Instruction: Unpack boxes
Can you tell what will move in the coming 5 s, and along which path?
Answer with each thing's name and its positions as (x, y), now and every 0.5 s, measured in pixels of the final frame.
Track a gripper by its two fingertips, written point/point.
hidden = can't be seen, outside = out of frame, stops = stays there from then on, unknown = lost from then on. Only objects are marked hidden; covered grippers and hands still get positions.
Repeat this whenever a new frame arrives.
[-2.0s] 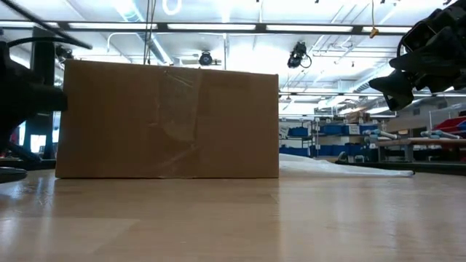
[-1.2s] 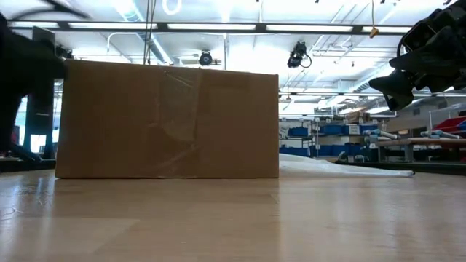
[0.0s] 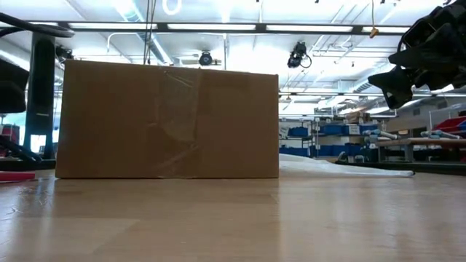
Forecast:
taped cardboard box: (167, 122) (186, 120) (192, 119) stops
red box cutter: (6, 176) (10, 162) (9, 68) hidden hidden hidden hidden hidden hidden hidden hidden
white plastic sheet: (320, 165) (331, 165) (335, 165) stops
right gripper: (368, 79)/(388, 58) (368, 77)/(388, 57) (367, 76)/(387, 55) (365, 52)/(384, 44) (363, 29)/(380, 33) outside outside outside outside outside outside

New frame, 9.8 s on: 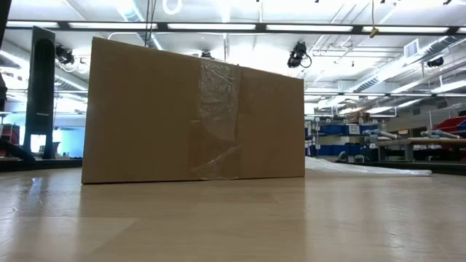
taped cardboard box: (192, 119) (192, 119) (192, 119) (192, 119) (181, 118) (133, 114) (113, 112) (113, 112) (113, 112) (110, 111) (103, 109)
red box cutter: hidden hidden hidden hidden (290, 25) (291, 31) (275, 46) (261, 71) (259, 75) (257, 77) (252, 77)
left gripper: outside outside outside outside (188, 76)/(210, 76) (141, 52)/(166, 52) (145, 7)/(184, 7) (144, 19)/(191, 21) (144, 23)/(191, 26) (146, 24)/(192, 30) (149, 29)/(195, 38)
right gripper: outside outside outside outside (293, 17)/(299, 24) (294, 24)/(300, 31) (277, 39)/(282, 47) (262, 67)/(266, 73) (258, 72)/(263, 78) (257, 74)/(261, 80) (253, 74)/(258, 80)

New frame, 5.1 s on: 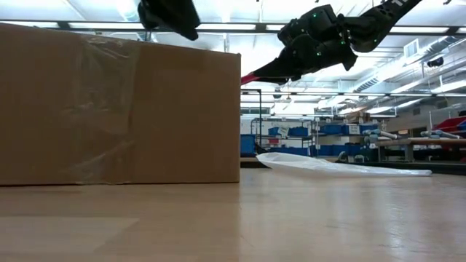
taped cardboard box: (102, 109) (107, 112) (112, 115) (124, 117) (127, 118) (128, 118) (128, 118) (169, 117) (211, 115) (208, 115) (196, 109)
red box cutter: (251, 77) (257, 77) (262, 77) (270, 69) (278, 40) (278, 26) (270, 34) (266, 35) (266, 28) (267, 23) hidden
white plastic sheet: (335, 165) (335, 165) (335, 165) (335, 165) (335, 165) (335, 165) (335, 165) (347, 166) (361, 167) stops
left gripper: (149, 30)/(195, 39) (174, 49)/(200, 53) (198, 68)/(204, 66) (207, 71)/(214, 70) (205, 25)/(211, 25) (154, 13)/(159, 11) (64, 52)/(73, 51) (78, 63)/(87, 60) (146, 52)/(154, 49) (157, 62)/(166, 60) (135, 69)/(145, 68)
right gripper: (253, 74)/(257, 80) (258, 73)/(262, 80) (264, 73)/(268, 80) (273, 63)/(277, 72) (283, 33)/(287, 44) (283, 17)/(288, 29) (273, 26)/(278, 38) (267, 27)/(272, 39) (267, 18)/(272, 32) (269, 14)/(274, 27) (276, 14)/(281, 26)

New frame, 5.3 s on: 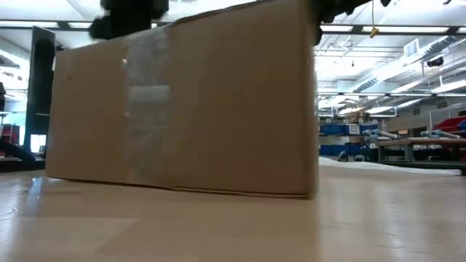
taped cardboard box: (189, 104) (200, 103) (200, 103) (199, 103) (187, 104) (171, 106) (169, 104) (164, 96) (158, 89) (142, 83) (142, 103)
red box cutter: hidden hidden hidden (365, 46) (337, 70) (324, 76) (324, 76) hidden hidden hidden (277, 47)
left gripper: (127, 65)/(137, 64) (124, 59)/(132, 58) (110, 64)/(118, 63) (104, 62)/(113, 60) (85, 48)/(94, 47) (69, 31)/(77, 30) (62, 33)/(67, 32) (51, 36)/(58, 32) (39, 38)/(48, 33) (44, 18)/(52, 12) outside
right gripper: (284, 16)/(289, 26) (313, 18)/(318, 25) (342, 19)/(350, 26) (363, 38)/(373, 43) (338, 60)/(345, 65) (325, 67)/(332, 72) (319, 69)/(326, 74) (300, 74)/(307, 80) (282, 80)/(288, 86) (268, 73)/(274, 79) (279, 39)/(285, 45)

